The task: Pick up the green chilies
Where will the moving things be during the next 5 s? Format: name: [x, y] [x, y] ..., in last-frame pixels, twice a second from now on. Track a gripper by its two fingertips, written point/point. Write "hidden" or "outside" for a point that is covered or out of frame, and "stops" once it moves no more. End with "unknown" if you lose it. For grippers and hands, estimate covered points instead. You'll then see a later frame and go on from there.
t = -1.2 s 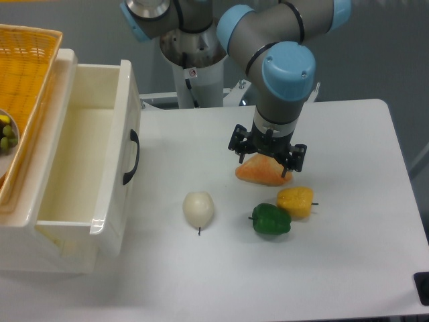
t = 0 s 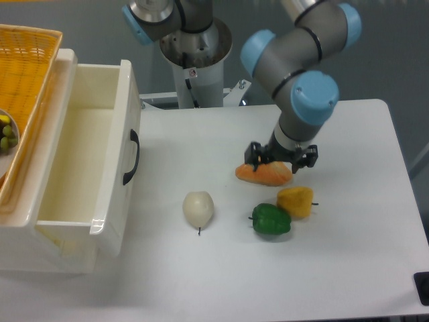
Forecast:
green bell pepper: [271, 219] [271, 219] [271, 219] [271, 219] [271, 219] [271, 219] [271, 219] [272, 219] [273, 219] [268, 218] [260, 216]
gripper: [288, 167]/[252, 166] [301, 184]/[270, 197] [304, 189]/[280, 211] [294, 197]/[275, 224] [286, 201]/[268, 228] [285, 203]/[267, 230] [282, 207]/[263, 234] [279, 207]/[262, 232] [277, 212]/[265, 230] [275, 213]/[263, 227] [267, 209]/[249, 216]

